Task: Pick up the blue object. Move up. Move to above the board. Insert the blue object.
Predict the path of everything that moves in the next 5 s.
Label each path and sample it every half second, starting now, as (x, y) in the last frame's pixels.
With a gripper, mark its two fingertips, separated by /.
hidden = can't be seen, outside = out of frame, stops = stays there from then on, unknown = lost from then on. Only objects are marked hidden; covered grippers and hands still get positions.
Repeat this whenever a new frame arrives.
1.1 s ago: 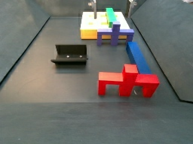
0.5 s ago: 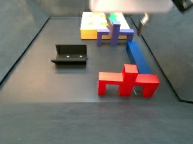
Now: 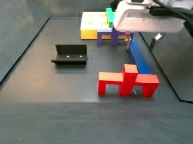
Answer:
long blue block: (138, 60) (138, 60) (138, 60) (139, 60) (141, 58) (143, 52) (150, 36) (159, 16) hidden hidden hidden
gripper: (127, 47)/(150, 48) (127, 55)/(148, 56) (131, 59)/(141, 59) (132, 59)/(142, 59) (134, 56)/(143, 56) (133, 56)/(143, 56) (136, 41)/(146, 41) outside outside outside outside

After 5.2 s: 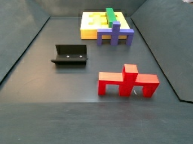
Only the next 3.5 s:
long blue block: hidden hidden hidden (91, 3) (94, 8) (96, 13) (97, 16) (97, 18)
gripper: outside outside outside outside (87, 8)/(95, 8) (91, 12)/(99, 12) (93, 15)/(100, 15) (92, 16)/(99, 16)

